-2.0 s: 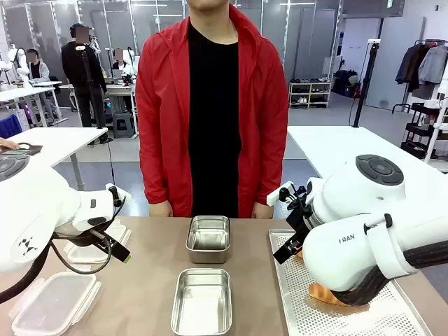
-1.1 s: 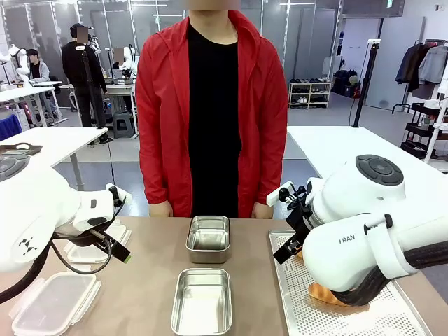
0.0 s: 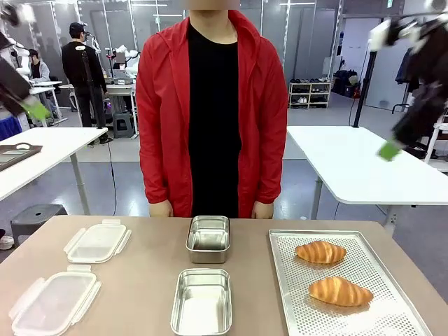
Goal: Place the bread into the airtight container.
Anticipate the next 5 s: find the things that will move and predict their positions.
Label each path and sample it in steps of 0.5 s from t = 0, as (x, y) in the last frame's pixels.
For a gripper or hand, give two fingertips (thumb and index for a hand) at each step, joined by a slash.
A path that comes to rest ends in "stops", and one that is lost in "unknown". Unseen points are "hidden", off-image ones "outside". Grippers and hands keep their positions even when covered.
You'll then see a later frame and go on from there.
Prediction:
robot's left gripper: (55, 125)/(35, 121) outside outside stops
robot's right gripper: (392, 136)/(377, 157) outside outside (417, 146)/(440, 180) (379, 197)/(403, 229) (359, 232)/(371, 265) (339, 242)/(346, 272) (338, 260)/(345, 289) (335, 270)/(341, 299) (336, 282)/(339, 303) (338, 290)/(339, 297)

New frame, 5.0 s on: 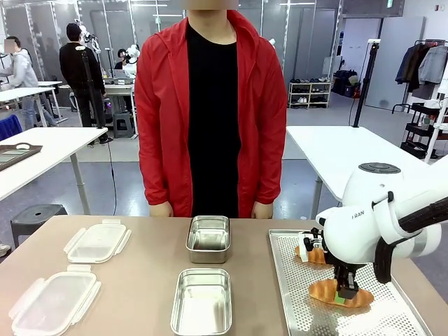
large croissant: (340, 293) (340, 279) (302, 253) (269, 259) (236, 264) (218, 265) (204, 293) (204, 294) (204, 302) (203, 307) (202, 307)
robot's right gripper: (338, 290)/(339, 297) (338, 280)/(339, 285) (299, 253)/(300, 258) (226, 264)/(224, 270) (223, 264)/(221, 270) (220, 261)/(216, 266) (207, 288)/(200, 290) (213, 288)/(195, 292) (218, 286)/(191, 291) (223, 285)/(188, 291) (223, 284)/(187, 291)

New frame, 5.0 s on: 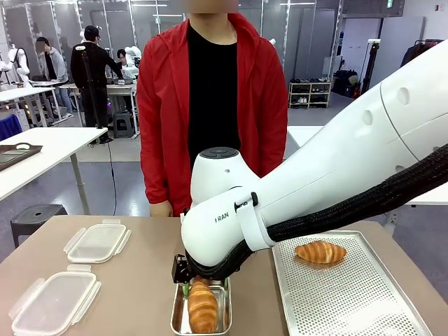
large clear plastic lid: (55, 303) (55, 303) (55, 303) (55, 303) (55, 303) (55, 303) (73, 304) (161, 298) (201, 298) stops
hand on the left: (171, 218)/(167, 225) (171, 217)/(167, 225) (172, 216)/(167, 224) (174, 215)/(170, 222) (168, 204)/(167, 210) (127, 255)/(115, 259) (104, 276)/(85, 283) (154, 281)/(137, 293) (179, 289)/(167, 303) (184, 301)/(174, 312) (197, 320)/(184, 325)
hand on the right: outside outside outside (255, 217)/(260, 224) (258, 204)/(256, 213) (257, 235)/(250, 252) (250, 269)/(243, 287) (235, 284)/(243, 304) (227, 292)/(239, 312) (222, 291)/(228, 308) (209, 281)/(214, 296)
robot's right gripper: (223, 284)/(187, 291) (223, 284)/(187, 291) (228, 253)/(192, 263) (287, 207)/(256, 222) (354, 194)/(329, 207) (335, 218)/(314, 229) (391, 180)/(373, 184) outside outside stops

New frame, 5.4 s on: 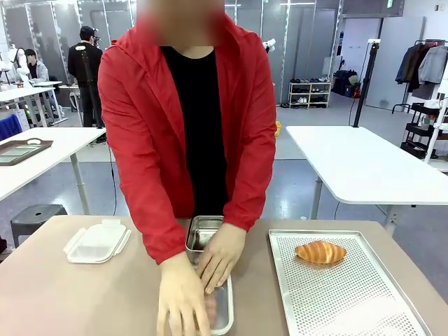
hand on the left: (208, 335)/(192, 335) (133, 266)/(130, 279) (160, 220)/(164, 228) (184, 206)/(180, 209) (188, 213)/(182, 216) (161, 213)/(156, 219) (171, 214)/(167, 221) (169, 214)/(165, 221) (174, 213)/(169, 220) stops
hand on the right: (198, 274)/(202, 287) (300, 202)/(306, 208) (276, 209)/(276, 213) (272, 217)/(275, 223) (274, 218)/(278, 225) (245, 215)/(249, 222) (248, 214)/(252, 221) (251, 215)/(255, 222) stops
robot's right gripper: outside outside outside outside (386, 167)/(375, 183) (357, 184)/(345, 202) (349, 198)/(339, 216) (349, 196)/(340, 214) (337, 207)/(334, 227) (322, 223)/(328, 243) (321, 236)/(327, 255)

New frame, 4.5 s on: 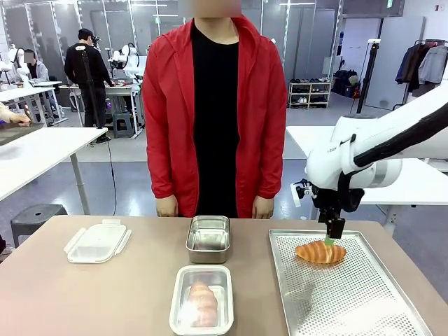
small croissant: (321, 252) (321, 252) (321, 252) (319, 249) (316, 232) (282, 229) (249, 225) (216, 221) (213, 225) (210, 228) (208, 232)
robot's right gripper: (322, 223)/(328, 243) (321, 236)/(327, 255) (320, 246)/(326, 262) (321, 248)/(324, 256) (318, 235)/(319, 241) (290, 216)/(290, 220) (237, 218)/(236, 222) (219, 223)/(217, 227) (219, 222)/(217, 226) (215, 228)/(211, 231) (212, 232)/(206, 234)

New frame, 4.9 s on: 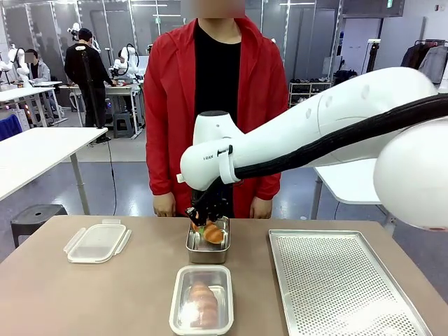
small croissant: (208, 231) (210, 235) (208, 239) (206, 242) stops
small clear plastic lid: (97, 242) (97, 242) (97, 242) (97, 242) (97, 242) (97, 242) (97, 242) (97, 242) (97, 242) (143, 218) (190, 228)
hand on the left: (174, 212)/(170, 219) (176, 212)/(172, 218) (178, 211)/(174, 218) (178, 212)/(174, 218) (175, 213)/(171, 219) (170, 213)/(166, 219) (162, 210)/(158, 216) (152, 207)/(148, 213) (130, 239)/(115, 238) (139, 189)/(129, 197) (176, 214)/(165, 222)
hand on the right: (251, 215)/(255, 222) (253, 214)/(257, 221) (254, 214)/(258, 221) (253, 213)/(258, 220) (249, 213)/(254, 220) (243, 213)/(248, 220) (234, 213)/(238, 220) (224, 212)/(228, 220) (196, 191)/(193, 201) (211, 187)/(206, 202) (223, 215)/(230, 226)
robot's right gripper: (210, 231)/(204, 233) (215, 233)/(205, 237) (220, 229)/(197, 237) (221, 228)/(197, 235) (220, 228)/(196, 235) (220, 228)/(196, 235) (223, 197)/(197, 204) (252, 148)/(224, 153) (375, 104)/(350, 113) outside/(446, 80) outside/(437, 78)

